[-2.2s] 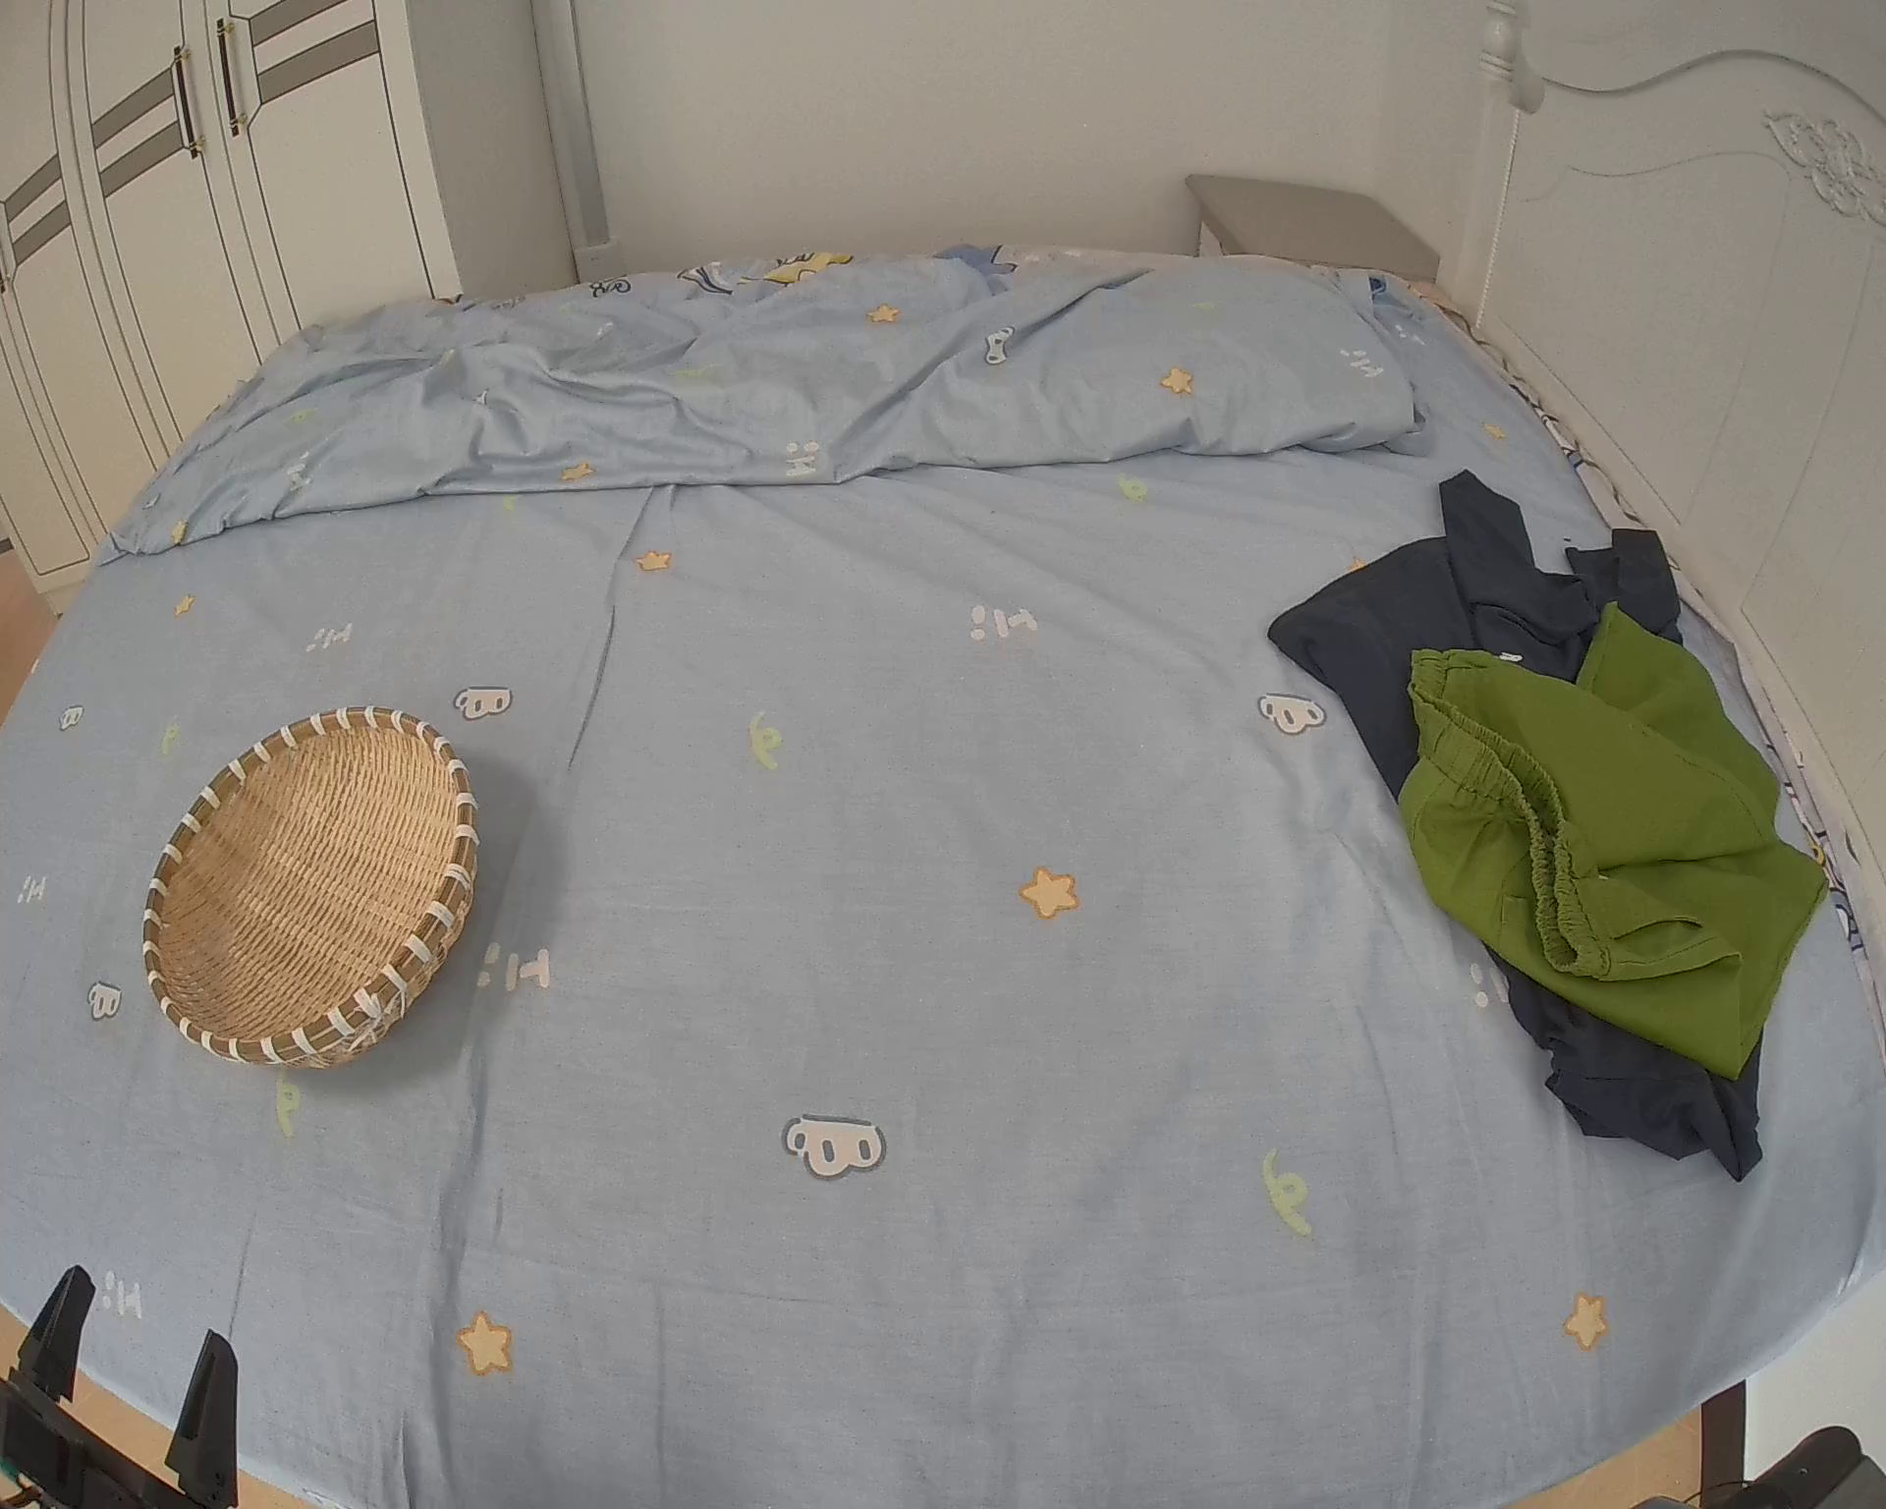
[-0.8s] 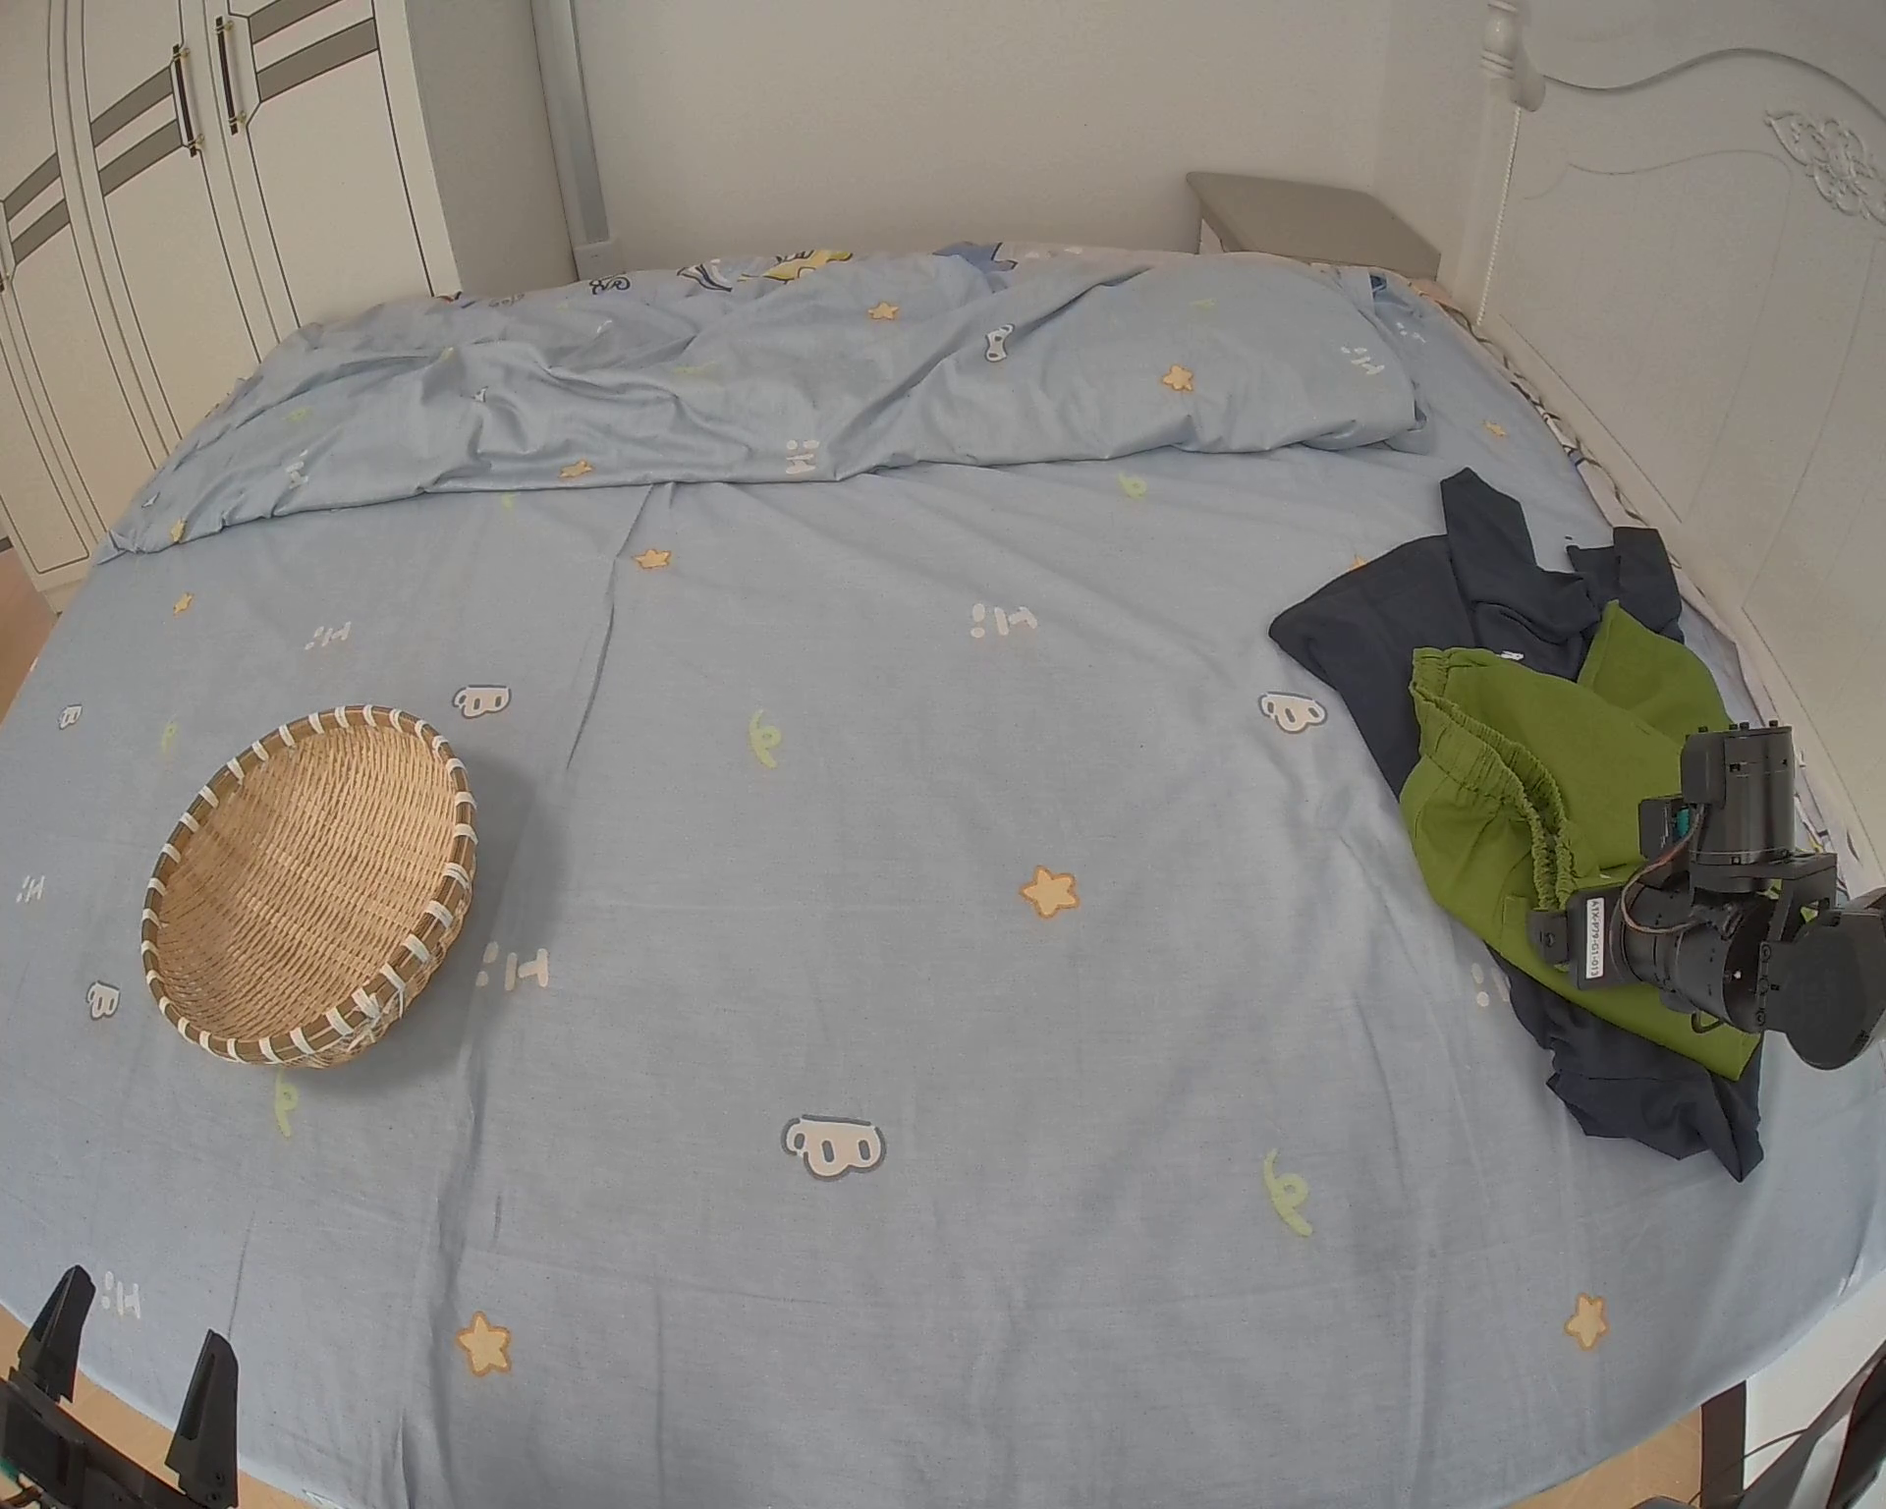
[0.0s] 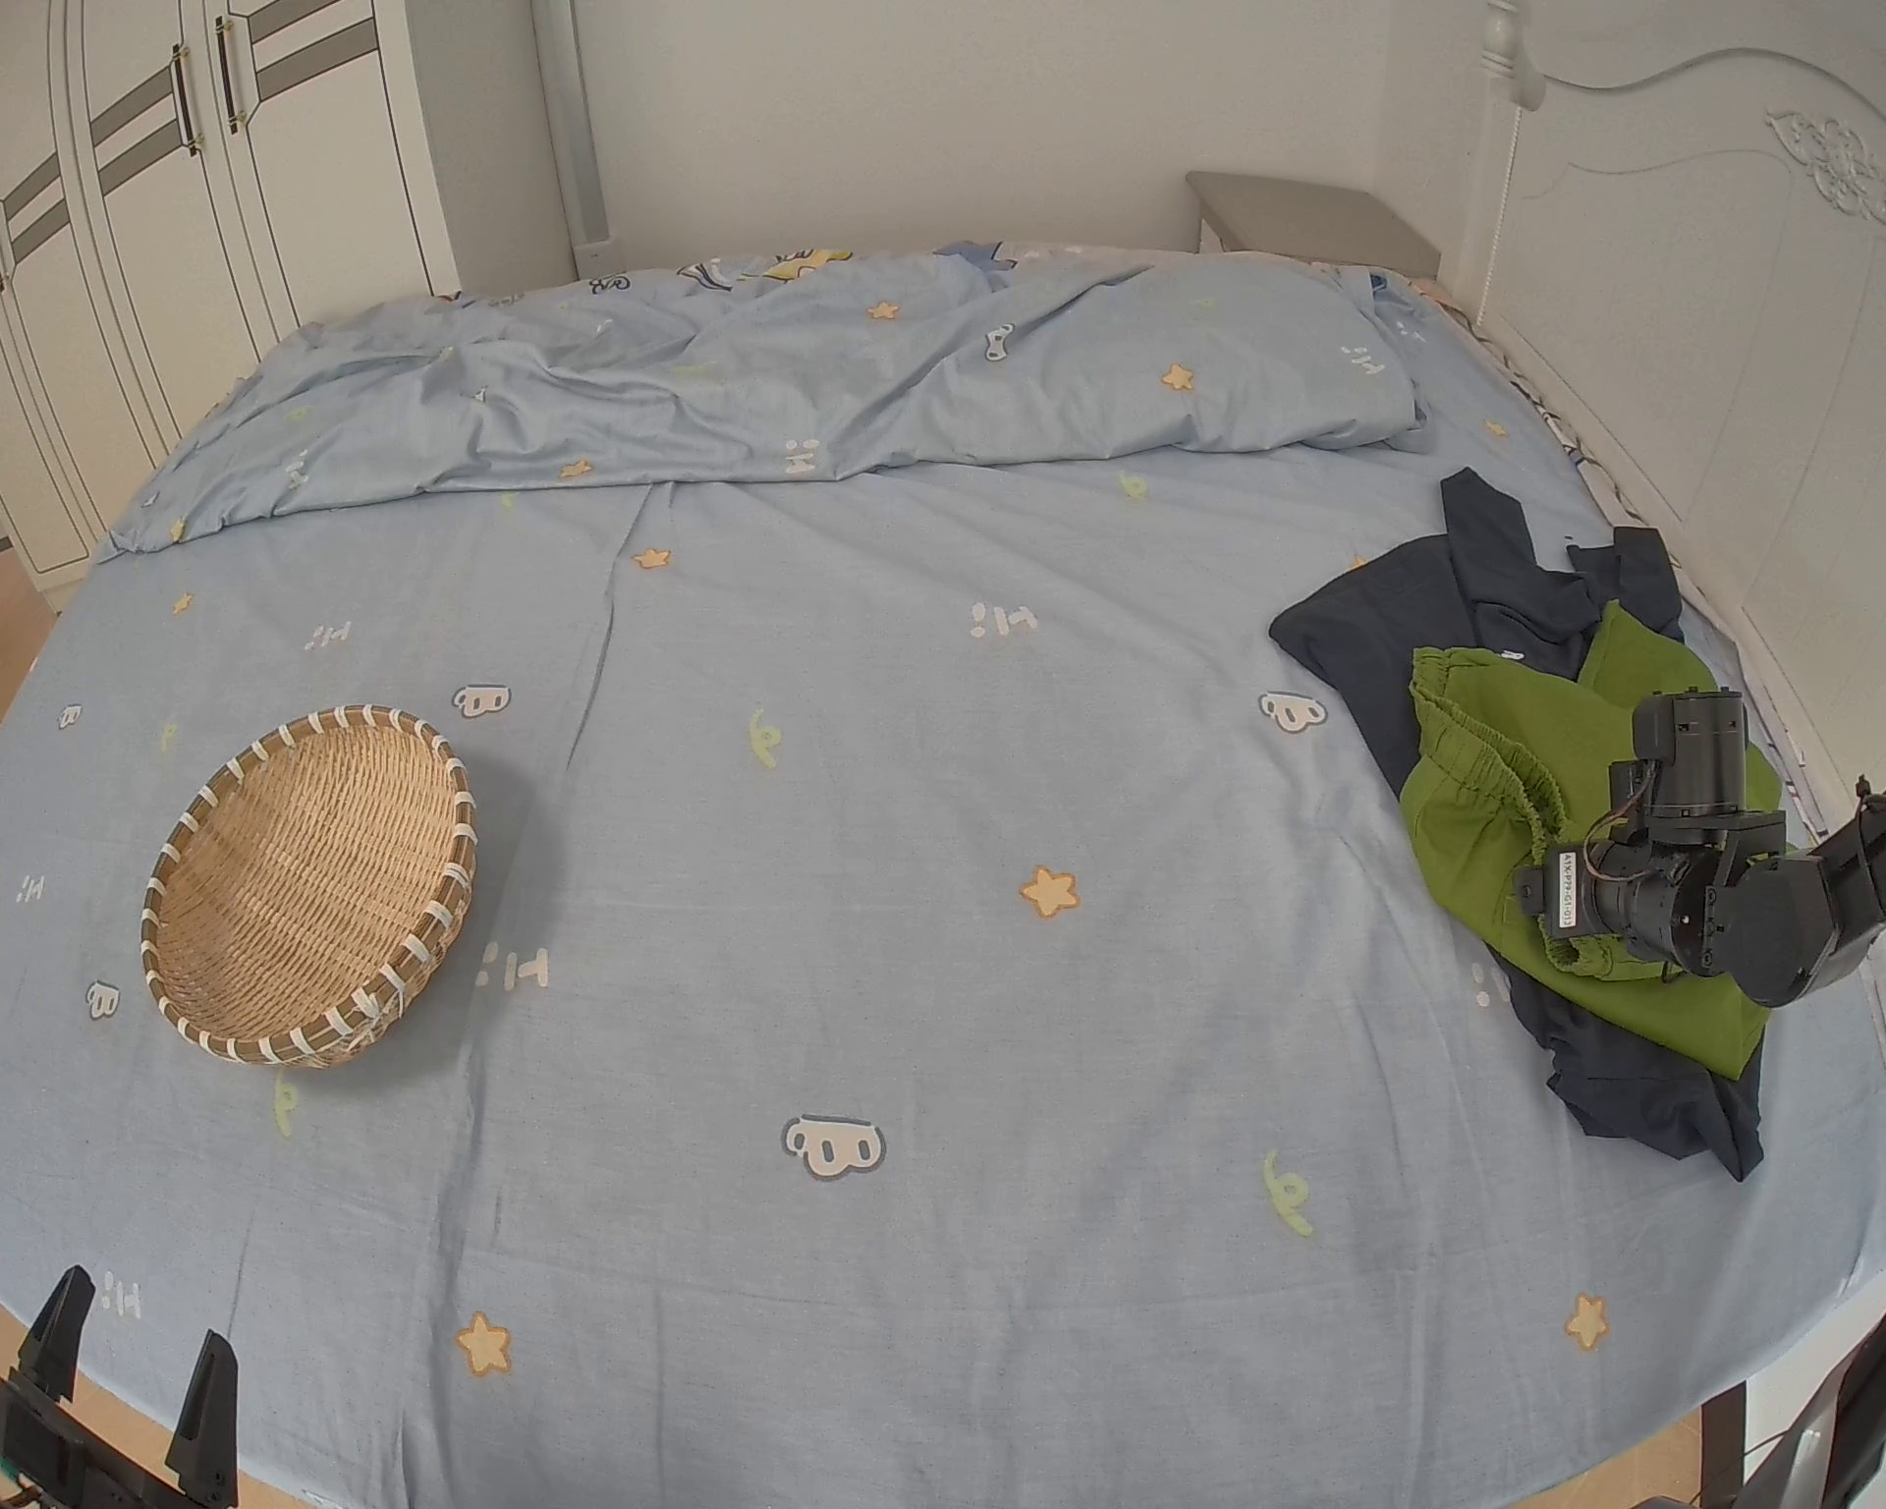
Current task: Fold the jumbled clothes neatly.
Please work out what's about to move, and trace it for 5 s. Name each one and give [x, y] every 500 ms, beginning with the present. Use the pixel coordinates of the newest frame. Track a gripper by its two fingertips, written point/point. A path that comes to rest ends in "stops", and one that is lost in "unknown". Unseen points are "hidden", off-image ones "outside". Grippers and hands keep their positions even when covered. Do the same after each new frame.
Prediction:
green drawstring shorts: [1606, 834] [1606, 837] [1608, 841] [1573, 861] [1482, 908] [1246, 1026] [1093, 1110] [1081, 1123] stops
robot's left gripper: [78, 1262]/[208, 1330] [77, 1262]/[208, 1330] [78, 1262]/[208, 1330] [78, 1262]/[208, 1330] [77, 1262]/[208, 1330] [77, 1262]/[208, 1330] [78, 1262]/[208, 1330] [78, 1262]/[208, 1330] [77, 1259]/[211, 1331] [5, 1149]/[65, 1234] [325, 1178]/[402, 1208]
robot's right gripper: [1511, 879]/[1633, 859] [1519, 883]/[1596, 873] [1548, 885]/[1562, 883] [1527, 937]/[1541, 936] [1277, 885]/[1296, 884] [731, 996]/[761, 989] [570, 1127]/[771, 1064] [672, 1123]/[910, 1050] [1285, 983]/[1419, 984] [1472, 1019]/[1564, 1028] [1503, 1003]/[1595, 1014]

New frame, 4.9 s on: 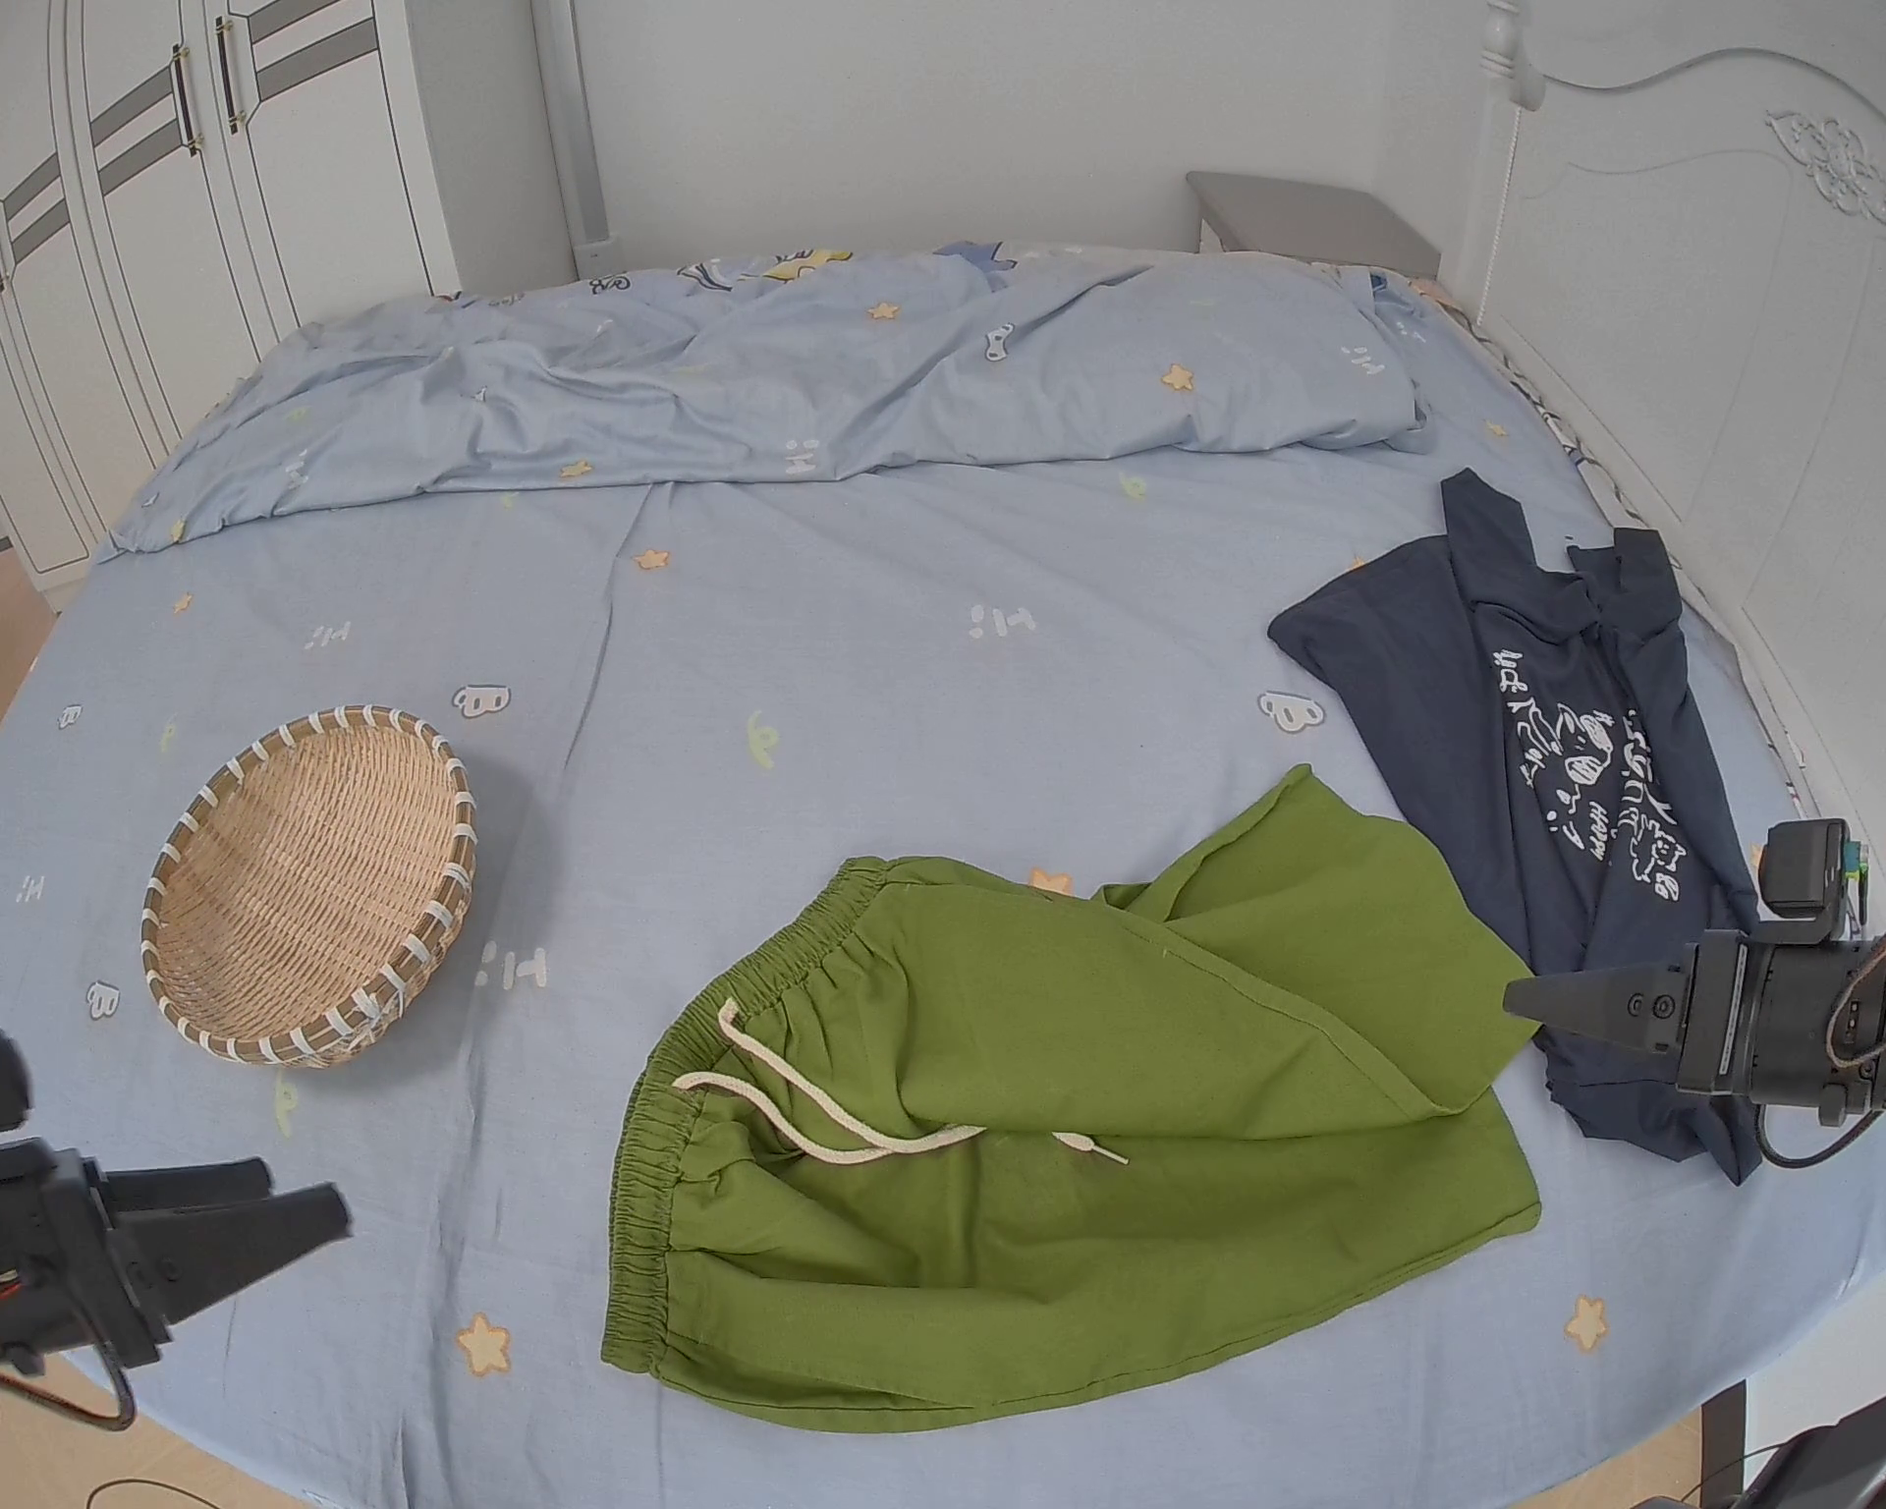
green drawstring shorts: [1081, 1123] [1081, 1123] [1081, 1123] [1077, 1122] [1066, 1121] [1055, 1120] [1023, 1137] [1018, 1142] [1017, 1144] [1017, 1144] [1006, 1175]
robot's left gripper: [253, 1153]/[316, 1185] [515, 1305]/[604, 1342] [568, 1360]/[655, 1381] [600, 1331]/[688, 1344] [669, 1341]/[684, 1343] [598, 1341]/[607, 1340] [560, 1358]/[568, 1358] [559, 1368]/[567, 1367] [559, 1367]/[567, 1367] [558, 1364]/[566, 1364] [538, 1394]/[546, 1393]
robot's right gripper: [1501, 1001]/[1594, 1013] [1481, 1034]/[1575, 1036] [1453, 1075]/[1549, 1056] [1450, 1079]/[1547, 1059] [1438, 1080]/[1536, 1061] [1453, 1129]/[1549, 1111] [1454, 1228]/[1528, 1221] [1400, 1266]/[1474, 1253] [1386, 1284]/[1452, 1267] [1421, 1282]/[1426, 1280] [1436, 1324]/[1442, 1322]

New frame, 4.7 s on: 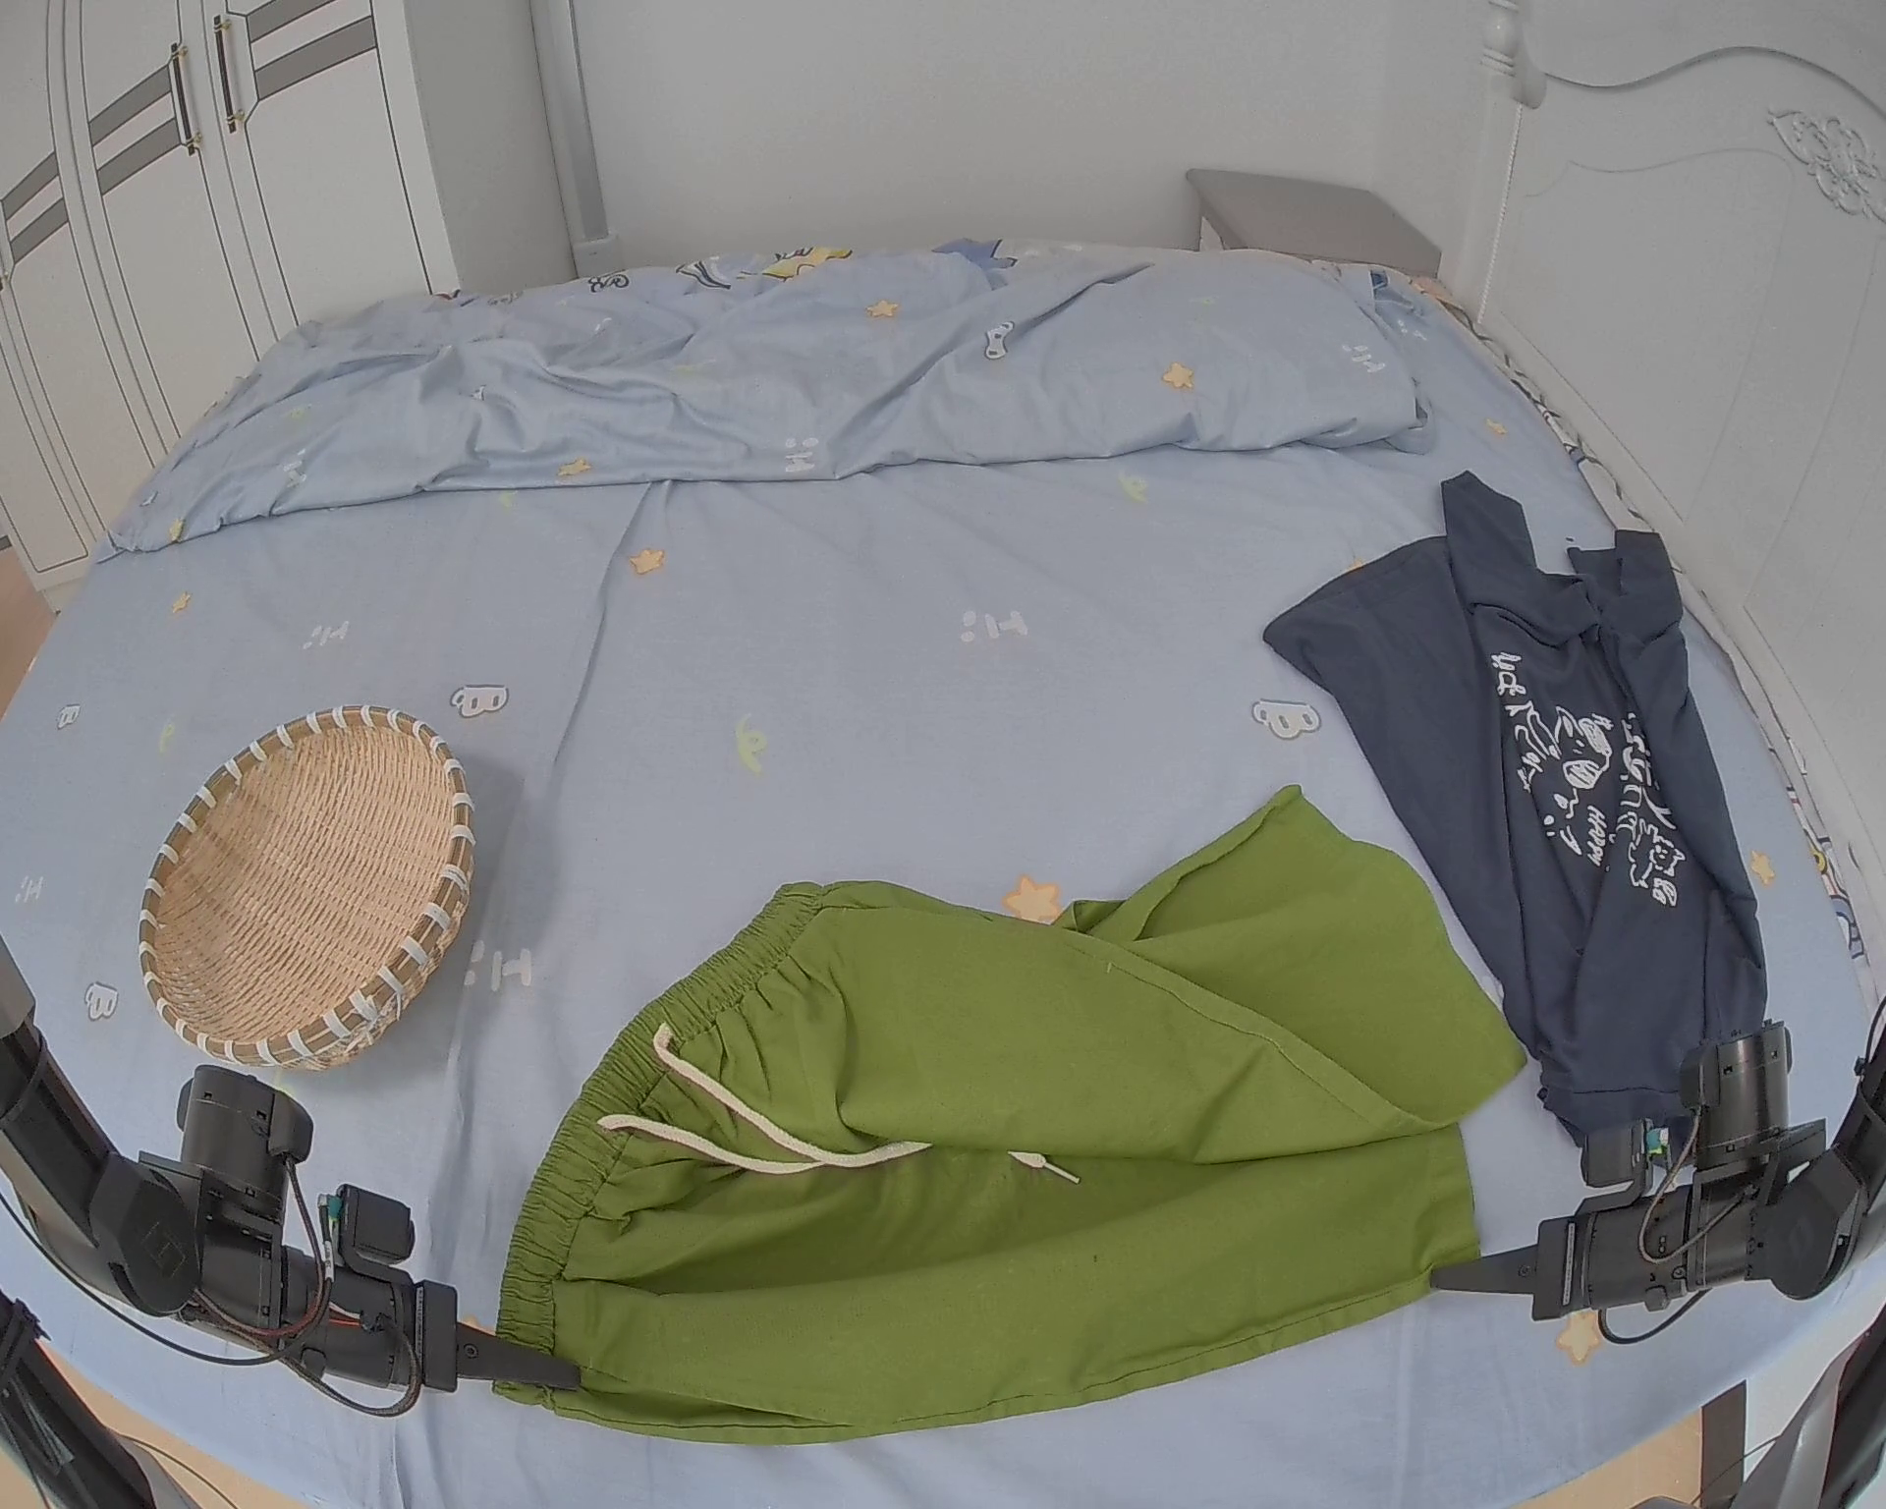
green drawstring shorts: [1017, 1144] [999, 1197] [987, 1241] [975, 1247] [975, 1247] [975, 1247] [975, 1247] [975, 1247] [975, 1247] [974, 1246] [964, 1231]
robot's left gripper: [557, 1364]/[565, 1363] [513, 1413]/[522, 1412] [488, 1458]/[498, 1459] [467, 1458]/[522, 1464] [414, 1402]/[507, 1415] [364, 1054]/[451, 1041] [502, 887]/[596, 843] [632, 917]/[730, 884] [681, 982]/[784, 958] [738, 992]/[746, 990] [670, 939]/[678, 937]
robot's right gripper: [1424, 1286]/[1430, 1285] [1440, 1348]/[1446, 1346] [1445, 1408]/[1451, 1407] [1412, 1421]/[1479, 1399] [1435, 1374]/[1508, 1344] [1490, 1130]/[1556, 1093] [1529, 927]/[1591, 903] [1519, 877]/[1580, 851] stops

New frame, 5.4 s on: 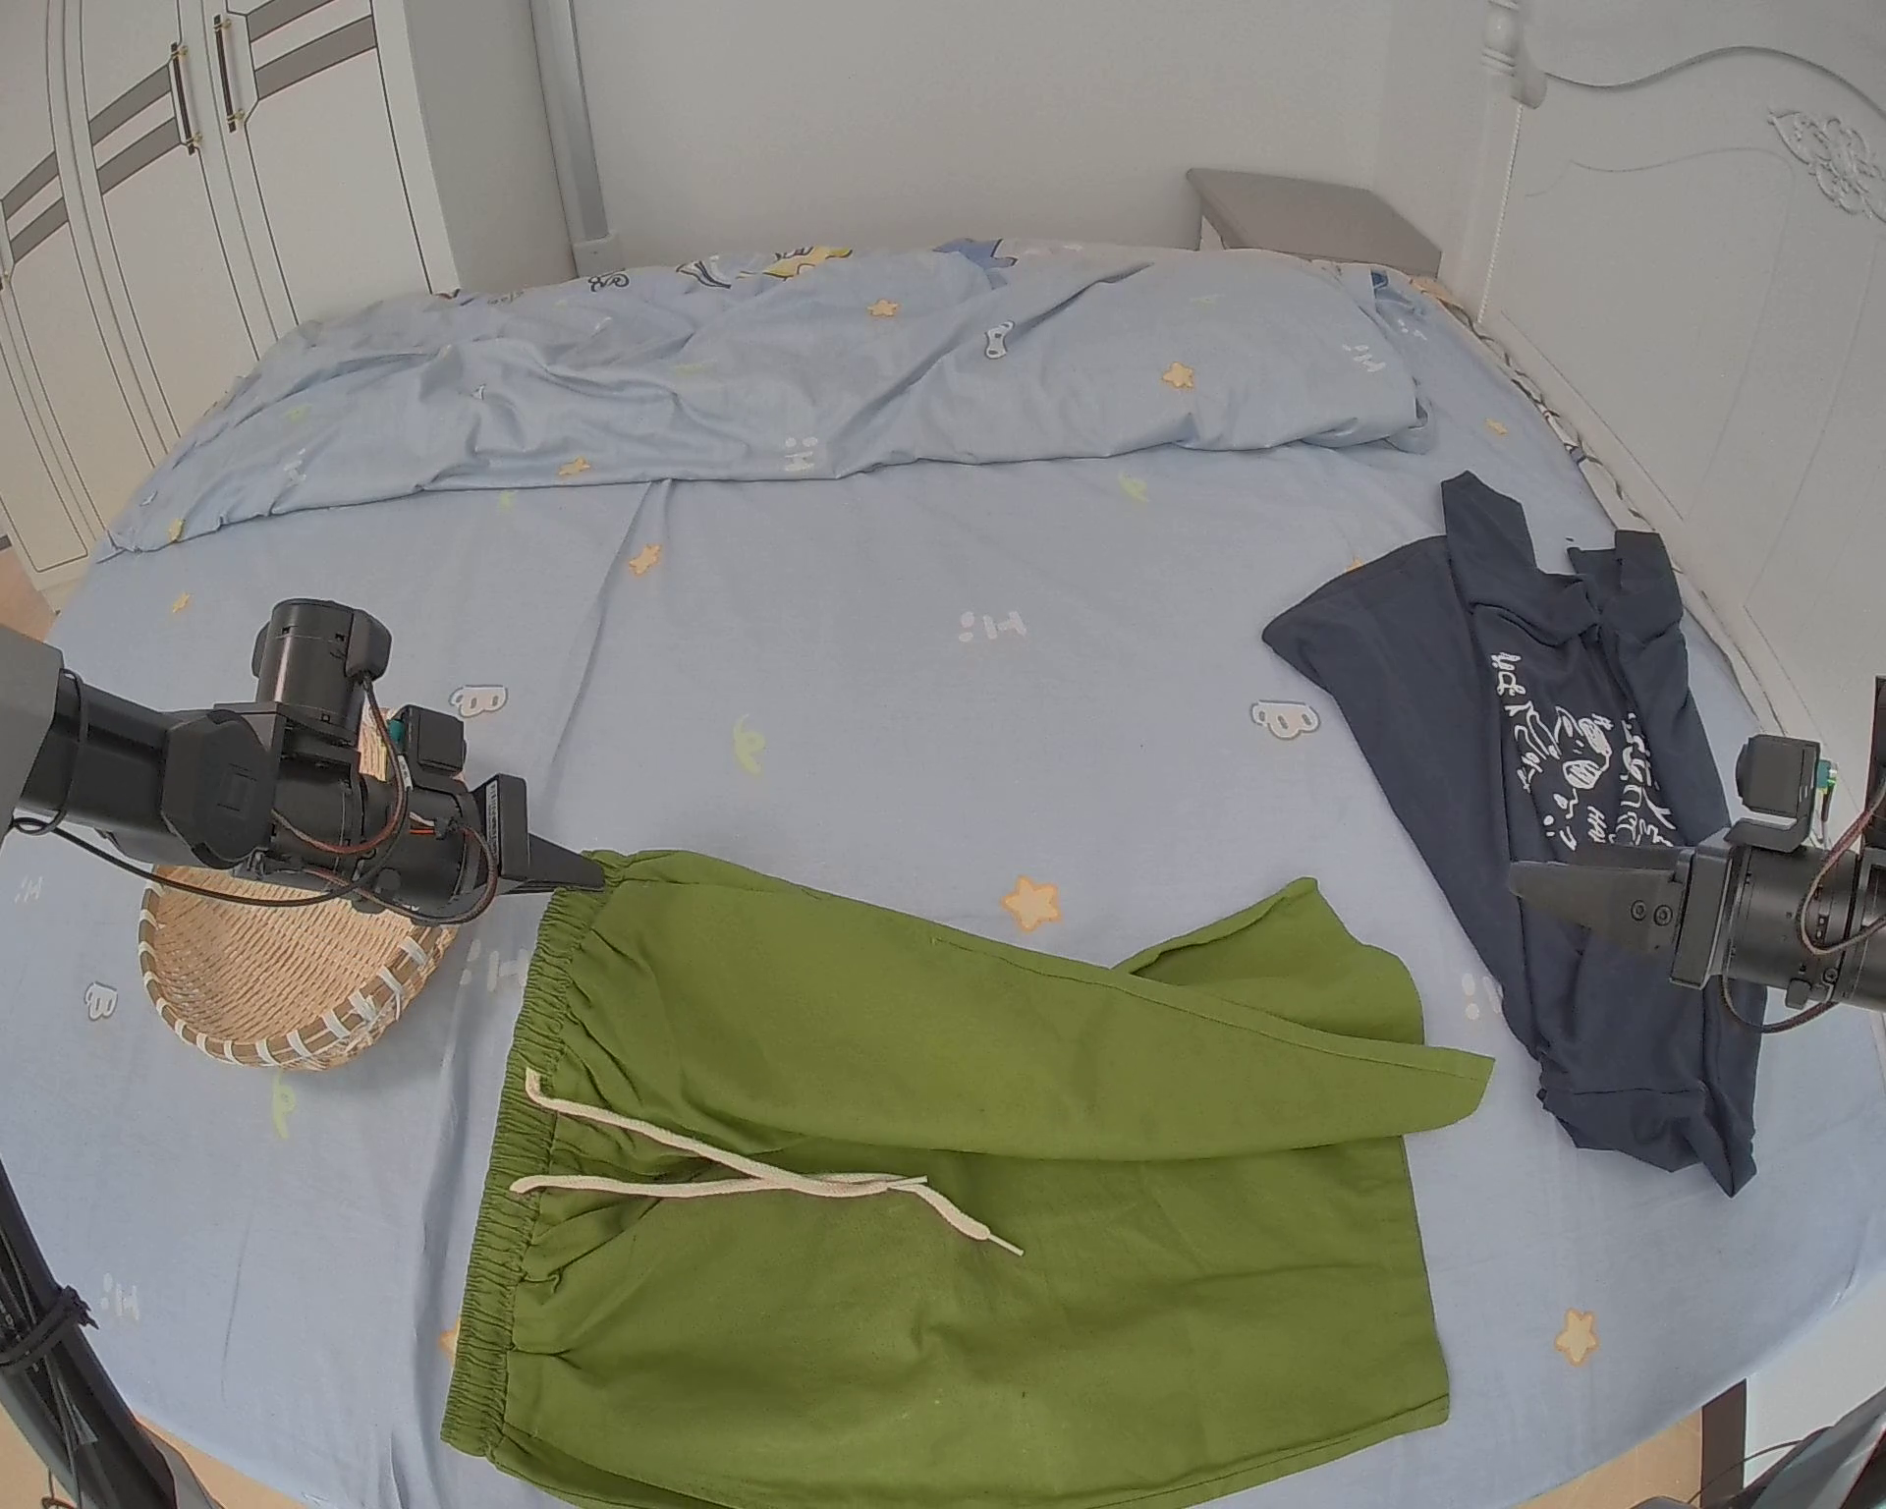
green drawstring shorts: [943, 1194] [940, 1191] [940, 1191] [940, 1191] [940, 1191] [941, 1178] [944, 1148] [946, 1122] [950, 1124] [954, 1124] [953, 1108]
robot's left gripper: [581, 868]/[589, 865] [580, 861]/[587, 857] [574, 859]/[582, 855] [576, 862]/[584, 859] [576, 861]/[584, 857] [575, 861]/[582, 858] [549, 833]/[556, 829] [508, 802]/[515, 798] [495, 807]/[503, 804] stops
robot's right gripper: [1504, 884]/[1566, 859] [1452, 960]/[1521, 945] [1414, 1055]/[1485, 1035] [1395, 1061]/[1465, 1038] [1416, 1067]/[1428, 1063] [1427, 1052]/[1432, 1051] [1436, 864]/[1441, 863] [1397, 719]/[1404, 719] [1397, 755]/[1404, 754] [1438, 838]/[1445, 836] [1380, 744]/[1387, 744]

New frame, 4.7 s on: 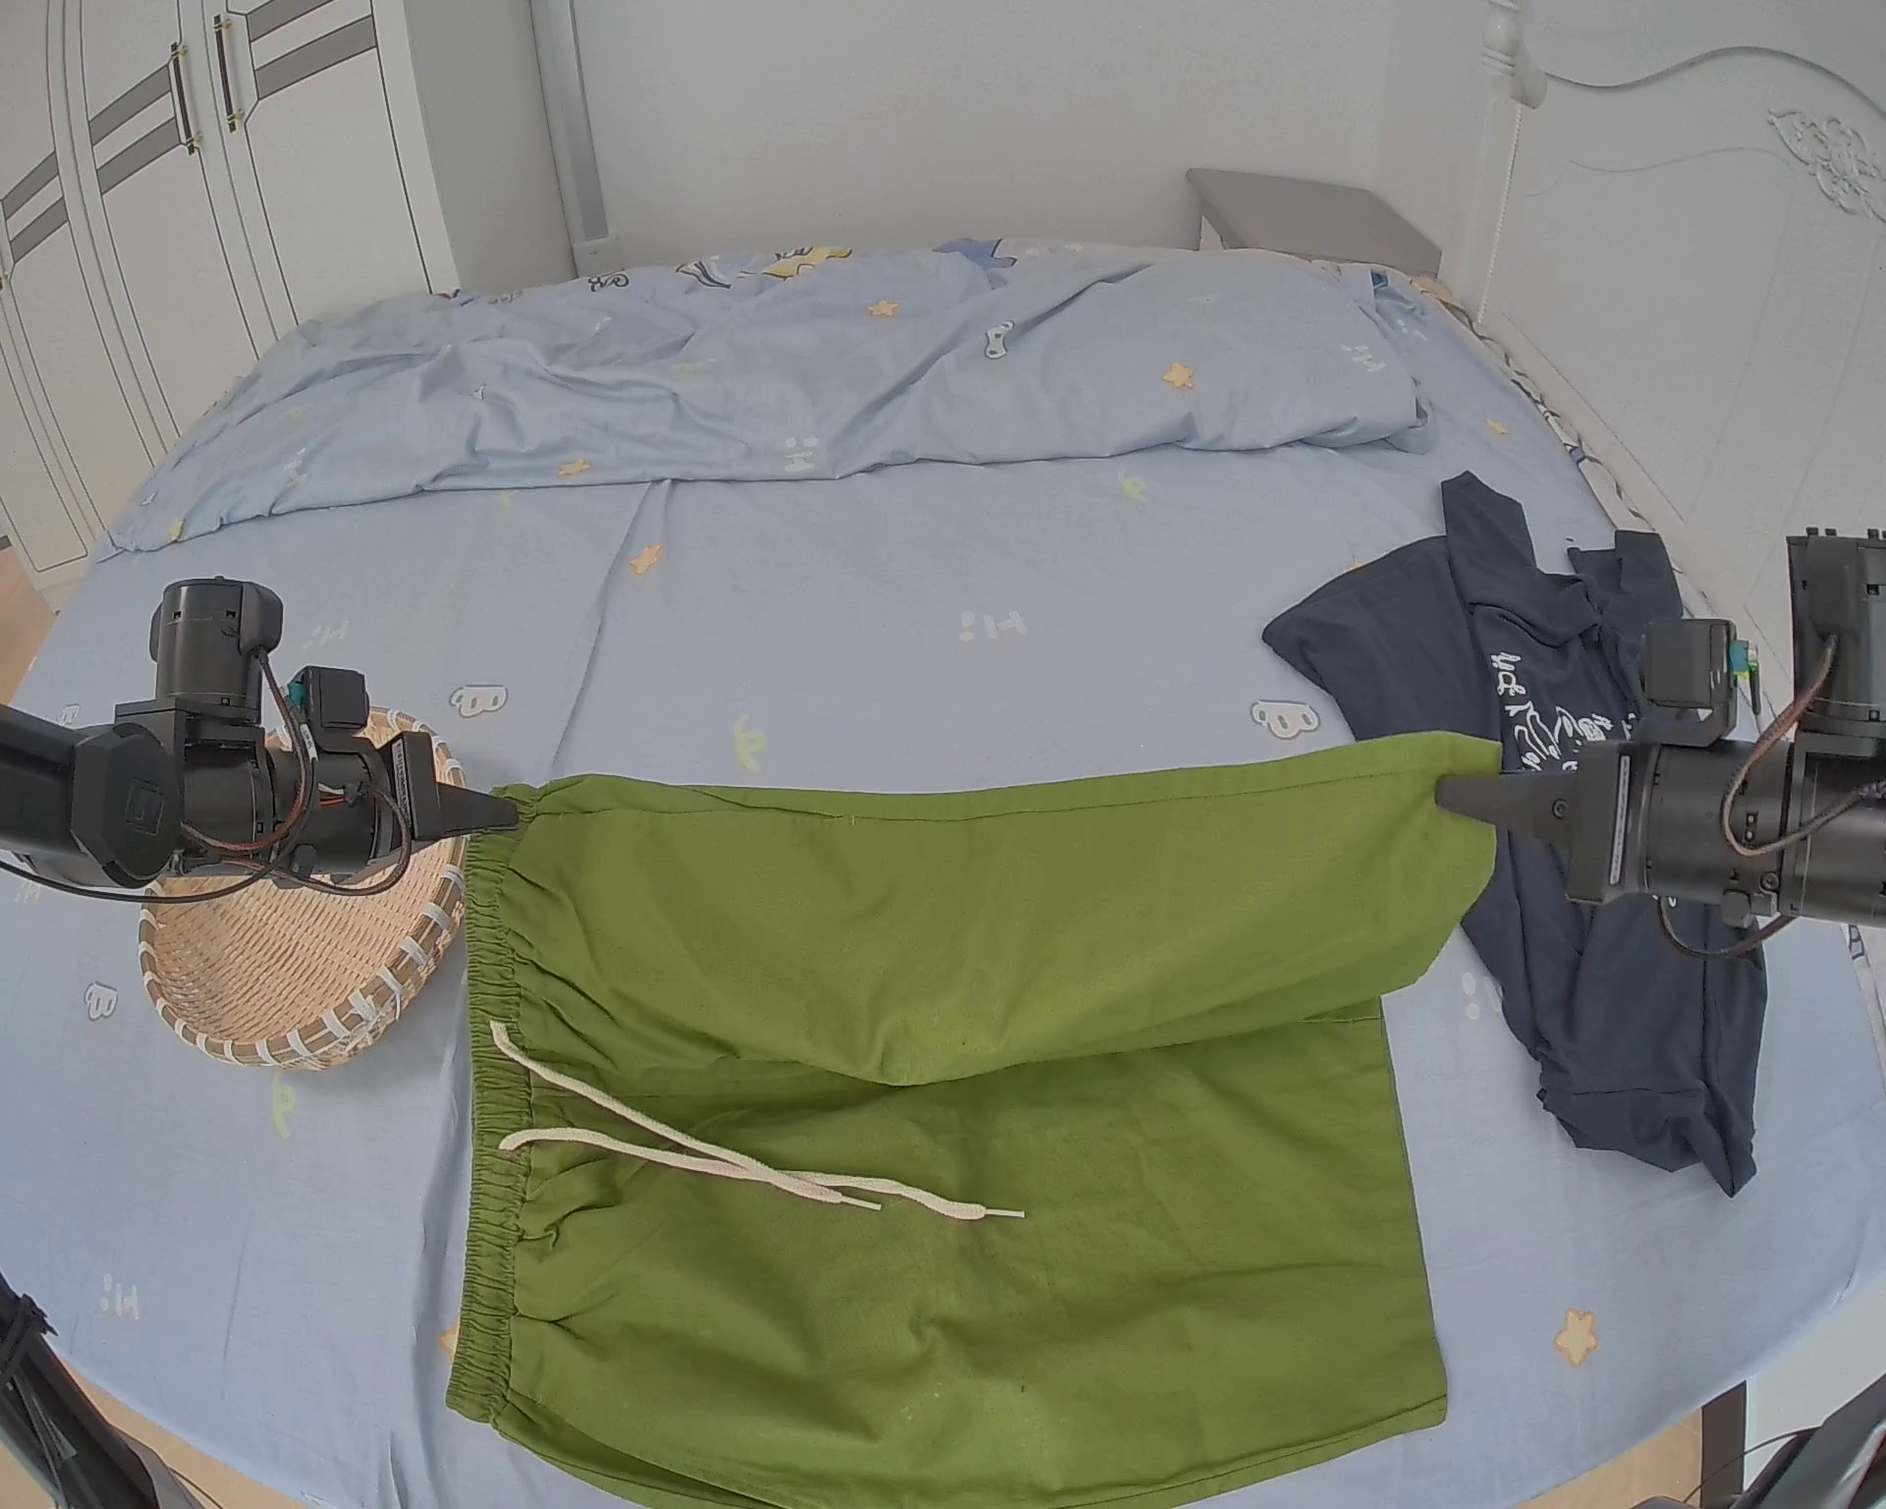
green drawstring shorts: [955, 1123] [952, 1097] [949, 1072] [945, 1055] [944, 1056] [945, 1066] stops
round wicker basket: [309, 884] [309, 884] [309, 884] [307, 886] [300, 891] [289, 898] [274, 915] stops
robot's left gripper: [495, 807]/[503, 803] [493, 771]/[501, 768] [496, 767]/[503, 765] [506, 732]/[513, 729] [511, 740]/[518, 737] [521, 751]/[528, 749] [506, 762]/[597, 730] [513, 721]/[608, 678] [495, 926]/[569, 865] [477, 1259]/[546, 1256] [464, 1324]/[537, 1337]
robot's right gripper: [1431, 795]/[1438, 794] [1362, 694]/[1369, 694] [1331, 647]/[1338, 648] [1311, 652]/[1318, 653] [1309, 658]/[1316, 659] [1304, 659]/[1310, 660] [1244, 668]/[1340, 678] [1290, 653]/[1389, 670] [1381, 914]/[1475, 927] [1432, 1263]/[1514, 1249] [1444, 1297]/[1518, 1281]

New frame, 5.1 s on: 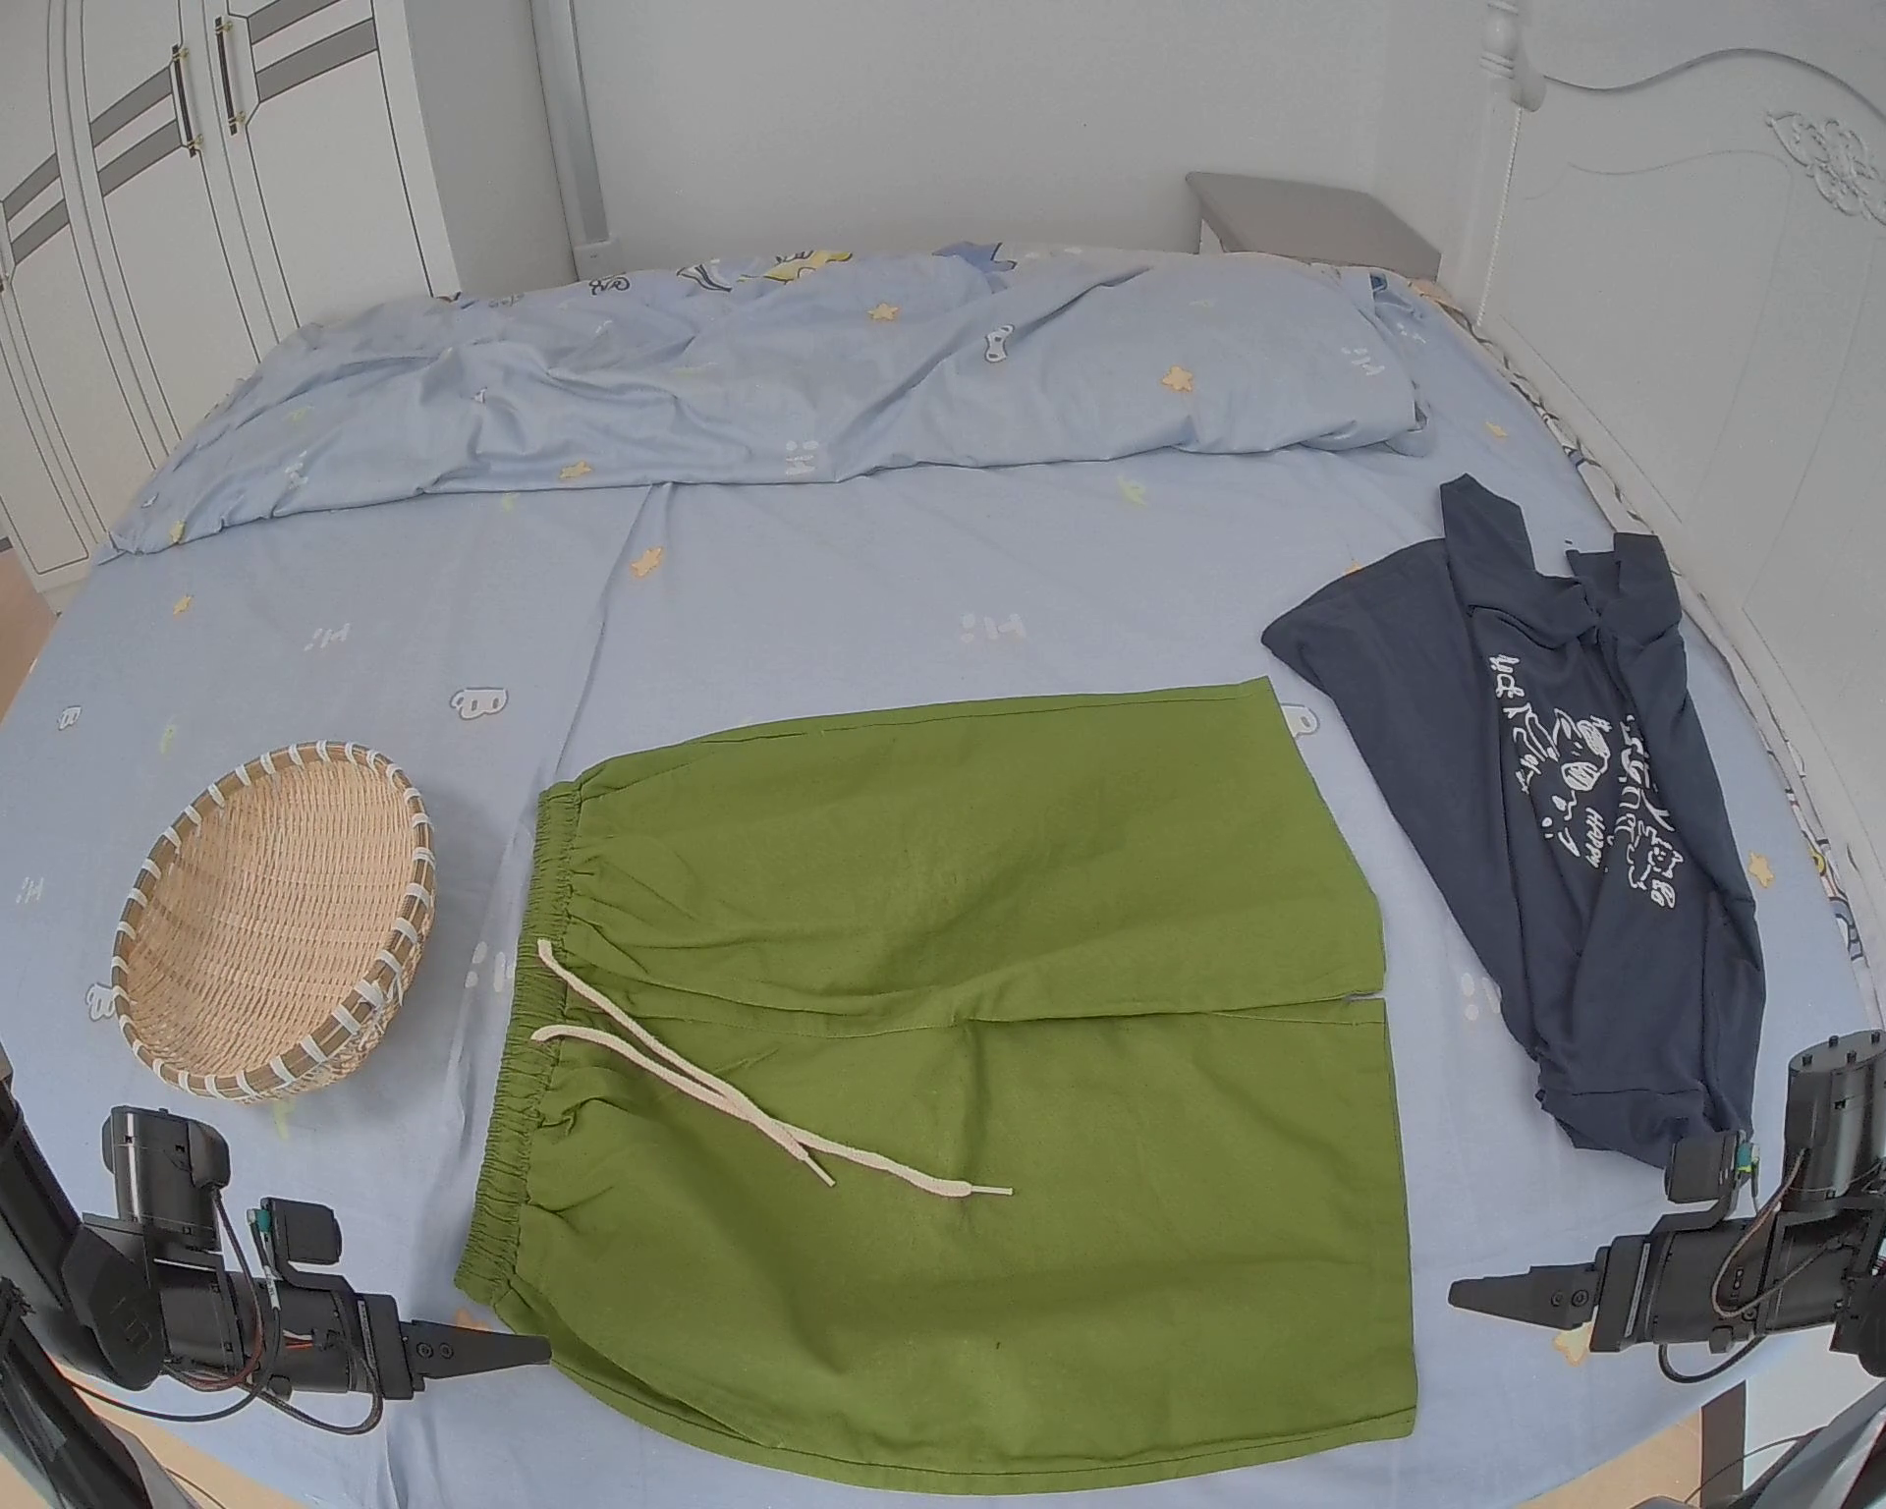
robot's left gripper: [461, 1327]/[535, 1337] [461, 1289]/[530, 1284] [491, 1277]/[527, 1274] [498, 1293]/[506, 1293] [497, 1291]/[505, 1291] [497, 1293]/[505, 1293] [498, 1293]/[505, 1293] [498, 1294]/[505, 1294] [493, 1298]/[501, 1298] [491, 1286]/[499, 1285] [497, 1274]/[505, 1274]
robot's right gripper: [1444, 1296]/[1519, 1281] [1446, 1292]/[1521, 1277] [1449, 1288]/[1523, 1274] [1434, 1314]/[1512, 1298] [1375, 1403]/[1451, 1366] [1330, 1449]/[1408, 1403] [1317, 1458]/[1393, 1411] [1358, 1437]/[1365, 1433] [1385, 1417]/[1392, 1413] stops

